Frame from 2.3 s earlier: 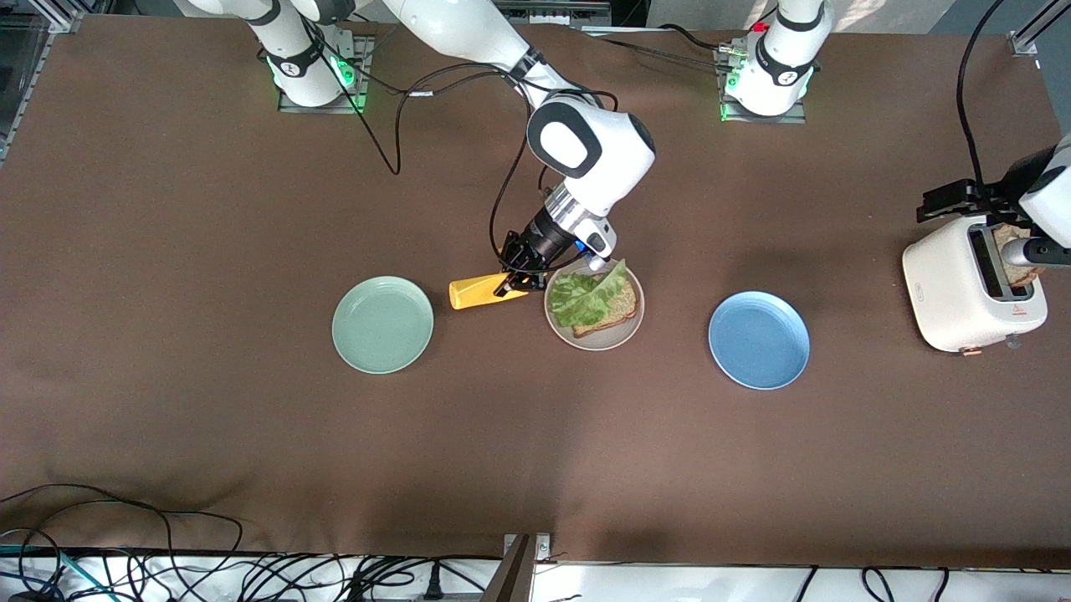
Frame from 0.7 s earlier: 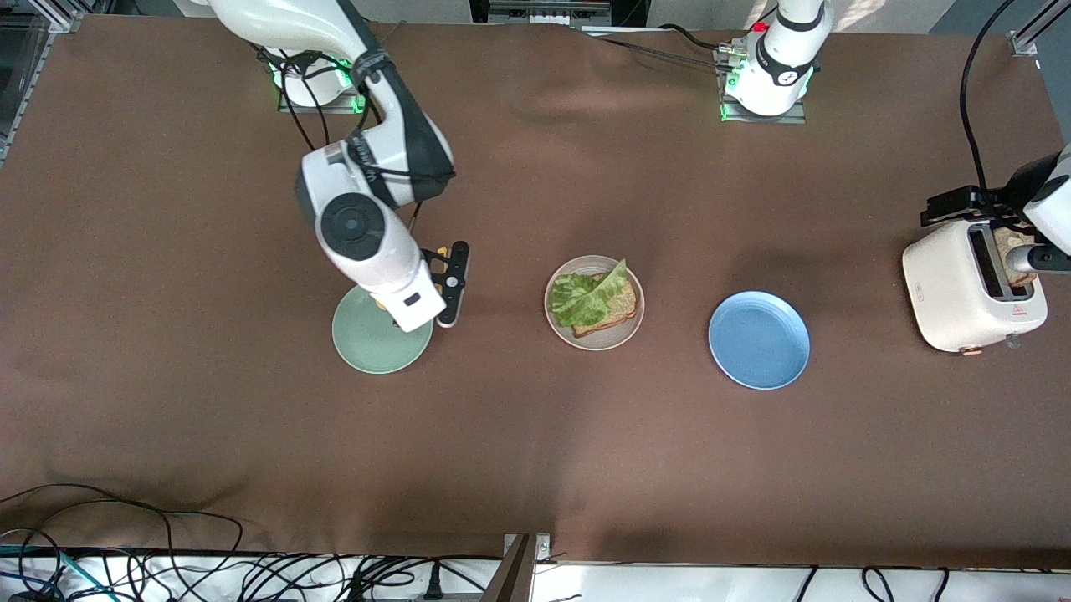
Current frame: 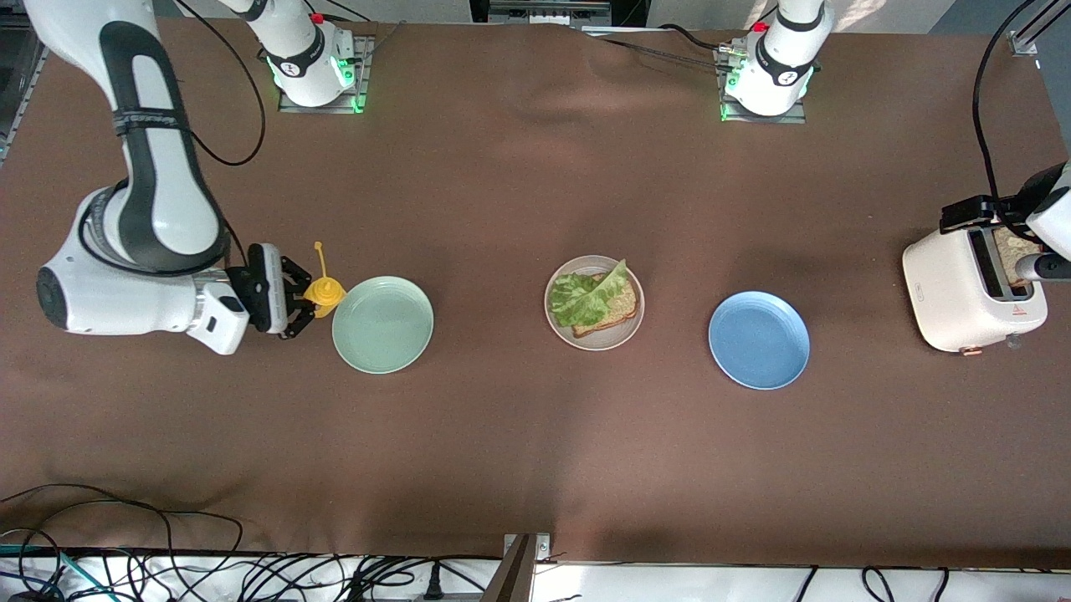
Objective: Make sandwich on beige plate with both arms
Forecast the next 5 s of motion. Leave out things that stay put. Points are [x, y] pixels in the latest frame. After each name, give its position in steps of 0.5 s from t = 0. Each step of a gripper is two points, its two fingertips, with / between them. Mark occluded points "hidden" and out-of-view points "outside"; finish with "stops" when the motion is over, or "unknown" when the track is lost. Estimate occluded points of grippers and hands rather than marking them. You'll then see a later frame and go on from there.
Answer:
yellow mustard bottle: [320, 294] [314, 297] [306, 299] [301, 295] stops
robot's left gripper: [944, 227]/[1012, 226] [944, 227]/[1011, 227] [942, 227]/[1008, 227] [941, 228]/[1005, 228] [941, 230]/[1005, 229] [941, 230]/[1004, 230] [984, 236]/[1049, 229] [1024, 230]/outside [1034, 233]/outside [1018, 247]/[1065, 247] [1009, 244]/[1050, 245]
robot's right gripper: [331, 300]/[331, 297] [316, 296]/[316, 293] [312, 300]/[311, 297] [302, 295]/[301, 292] [305, 297]/[303, 283] [251, 322]/[249, 279] [193, 314]/[199, 266] [159, 294]/[185, 250] [133, 253]/[185, 231] [72, 212]/[140, 206] [52, 181]/[121, 179]

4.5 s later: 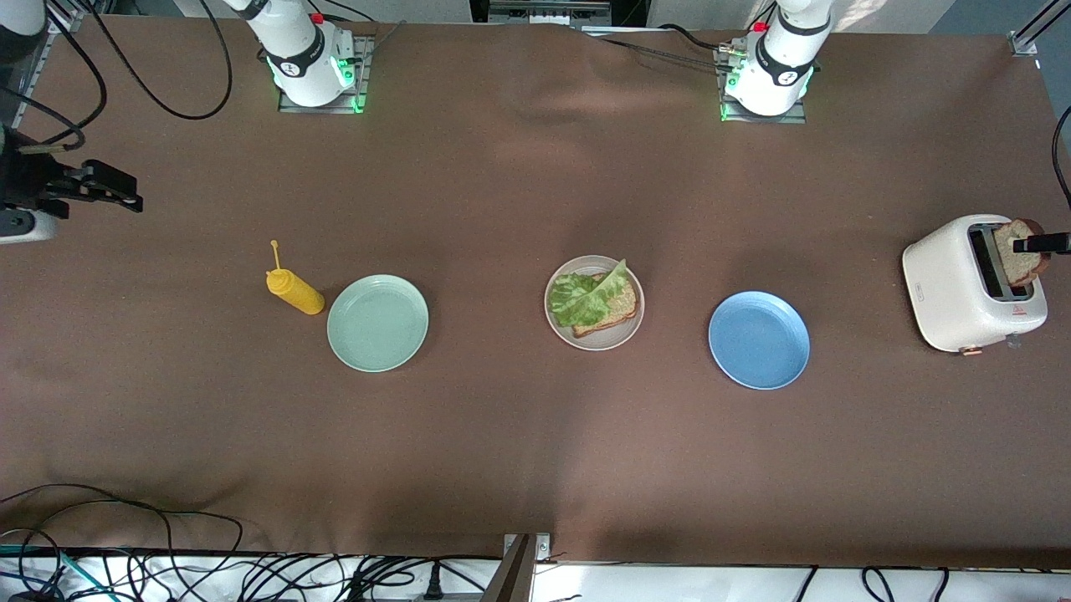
slice of bread: [1016, 256] [1017, 254] [1019, 252] [1019, 244] [957, 254] [856, 279] [753, 301] [664, 297] [624, 297] [606, 301] [600, 303]
robot's left gripper: [1017, 247]/[1065, 247] [1009, 244]/[1049, 245] [1018, 246]/[1027, 247] [1036, 229]/[1040, 230] [998, 234]/[1002, 235] [873, 266]/[876, 267] [769, 289]/[772, 290] [670, 288]/[673, 289] [621, 277]/[625, 277] [603, 291]/[606, 290] [604, 292]/[610, 291]
robot's right gripper: [70, 212]/[138, 206] [53, 181]/[121, 179] [71, 186]/[138, 184] [66, 199]/[133, 198] [63, 228]/[130, 228] [49, 230]/[116, 231] stops

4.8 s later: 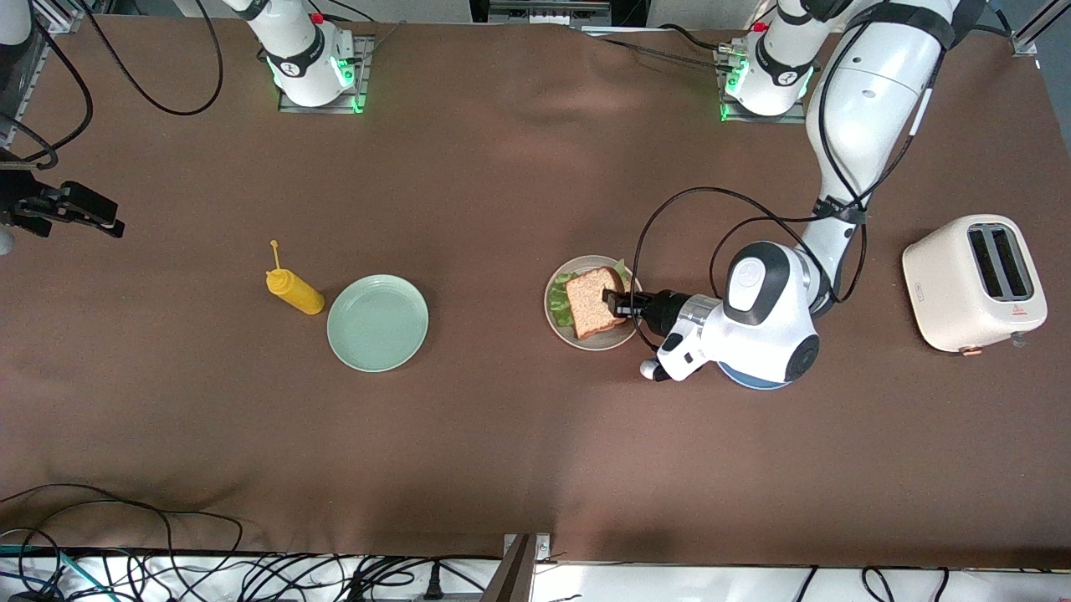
slice of bread: [596, 303] [605, 304] [614, 305] stops
robot's left gripper: [603, 293]/[606, 293] [606, 292]/[618, 290] [629, 302]/[661, 292] [666, 303]/[701, 292] [736, 311]/[779, 304] [837, 310]/[884, 306] [873, 295]/[925, 291] [890, 258]/[952, 255] [900, 234]/[966, 231] [914, 235]/[981, 231] [915, 233]/[983, 230]

